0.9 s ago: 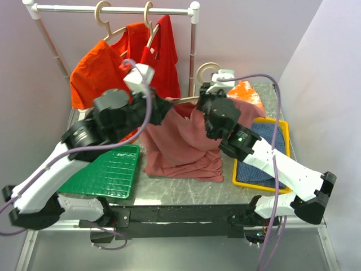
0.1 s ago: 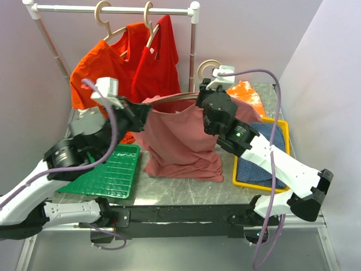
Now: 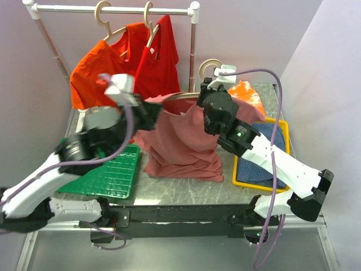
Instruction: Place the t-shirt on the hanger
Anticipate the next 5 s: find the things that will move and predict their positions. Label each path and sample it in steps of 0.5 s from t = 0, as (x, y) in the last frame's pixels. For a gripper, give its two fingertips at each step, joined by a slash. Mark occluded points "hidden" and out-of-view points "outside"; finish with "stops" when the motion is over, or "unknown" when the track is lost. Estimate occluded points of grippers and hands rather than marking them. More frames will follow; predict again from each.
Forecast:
pink t-shirt: (192, 134) (190, 139) (184, 142) (184, 146) (183, 147) (180, 146) (176, 144) (166, 136) (153, 128) (141, 119) (158, 112)
beige hanger: (208, 91) (197, 101) (204, 104) (198, 109) (188, 112) (176, 115) (167, 112) (146, 100) (129, 88) (123, 75) (150, 68)
robot's left gripper: (163, 105)/(163, 105) (181, 101)/(183, 102) (156, 98)/(177, 106) (155, 121)/(169, 133) (169, 140)/(169, 141) (157, 145)/(158, 146) (151, 147)/(152, 147) (131, 139)/(131, 139) (116, 132)/(117, 132) (113, 122)/(113, 123) (146, 109)/(147, 109)
robot's right gripper: (204, 83)/(207, 83) (190, 94)/(194, 94) (197, 95)/(201, 95) (191, 102)/(194, 101) (187, 106)/(194, 104) (192, 117)/(206, 112) (185, 114)/(185, 113) (191, 108)/(207, 104) (190, 116)/(204, 118) (161, 133)/(173, 132) (175, 129)/(187, 129)

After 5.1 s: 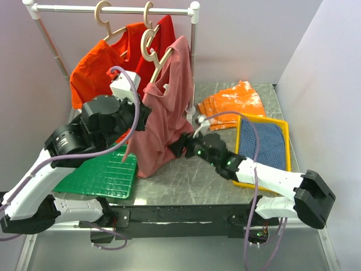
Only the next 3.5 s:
pink t-shirt: (163, 111) (165, 110) (167, 102) (172, 97) (171, 95) (171, 97) (169, 95) (168, 95)
beige hanger: (159, 66) (166, 57) (163, 41) (172, 35) stops
robot's left gripper: (150, 108)/(151, 108) (163, 98)/(164, 98) (160, 78)/(161, 78) (168, 72)/(169, 72) (166, 69)/(167, 69) (159, 66)/(179, 69) (135, 97)/(155, 102) (155, 166)/(172, 169)
robot's right gripper: (168, 145)/(179, 142) (161, 157)/(172, 153) (166, 150)/(178, 147) (172, 151)/(184, 148) (173, 152)/(185, 149) (174, 153)/(186, 150) (188, 142)/(202, 140) (203, 142)/(217, 142)

